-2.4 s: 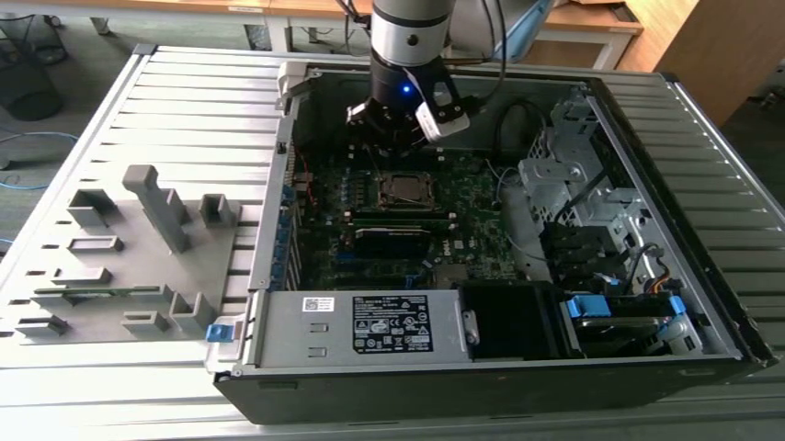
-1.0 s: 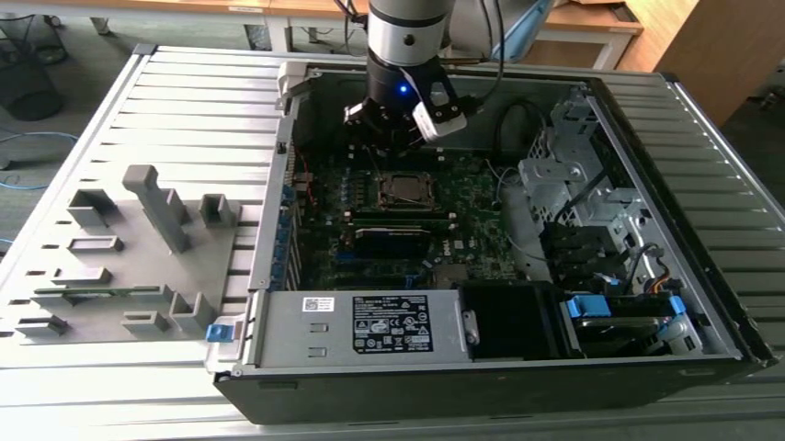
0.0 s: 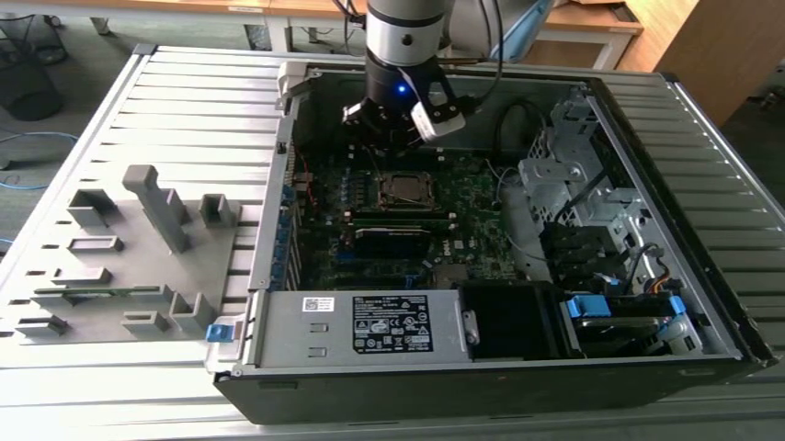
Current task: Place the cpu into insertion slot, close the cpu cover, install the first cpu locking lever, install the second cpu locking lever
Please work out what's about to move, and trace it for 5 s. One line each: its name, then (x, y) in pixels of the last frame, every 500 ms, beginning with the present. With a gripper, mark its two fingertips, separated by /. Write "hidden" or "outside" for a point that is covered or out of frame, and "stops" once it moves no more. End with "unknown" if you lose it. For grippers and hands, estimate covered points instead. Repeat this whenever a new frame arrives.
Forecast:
gripper: (392, 169)/(391, 169) (390, 169)/(390, 169) (387, 169)/(387, 169) (385, 169)/(385, 169) (385, 169)/(384, 169) (383, 169)/(383, 169) (383, 169)/(382, 169) (382, 169)/(381, 169) (380, 169)/(380, 169) stops

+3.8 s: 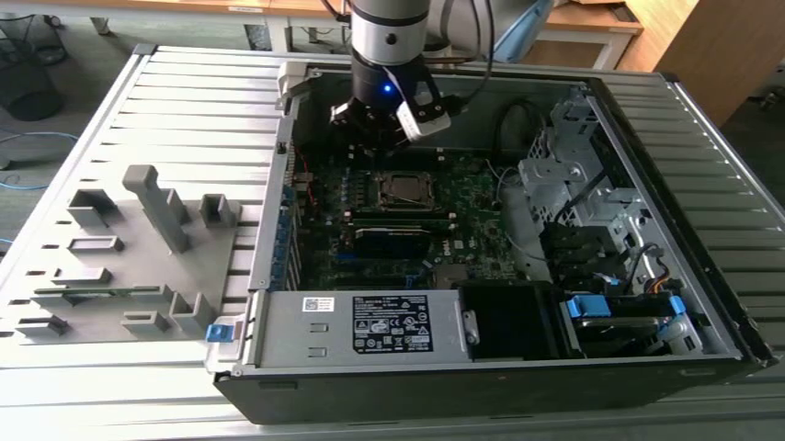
gripper: (381, 169)/(381, 169) (379, 169)/(379, 169) (376, 169)/(375, 169) (372, 168)/(371, 168) (370, 166)/(369, 166) (369, 166)/(369, 166) (369, 162)/(369, 162) (368, 162)/(368, 162) stops

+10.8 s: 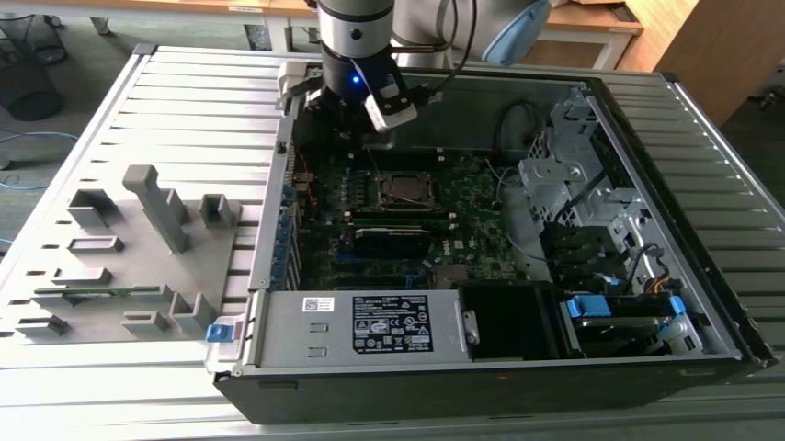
metal CPU locking lever: (373, 160) (373, 160) (373, 160) (374, 158) (376, 157) (382, 158) (388, 159) (394, 160) stops
gripper: (358, 151)/(358, 151) (358, 149)/(358, 149) (358, 147)/(358, 147) (364, 147)/(363, 147) (371, 147)/(371, 147) (380, 148)/(380, 148) (387, 148)/(386, 148) stops

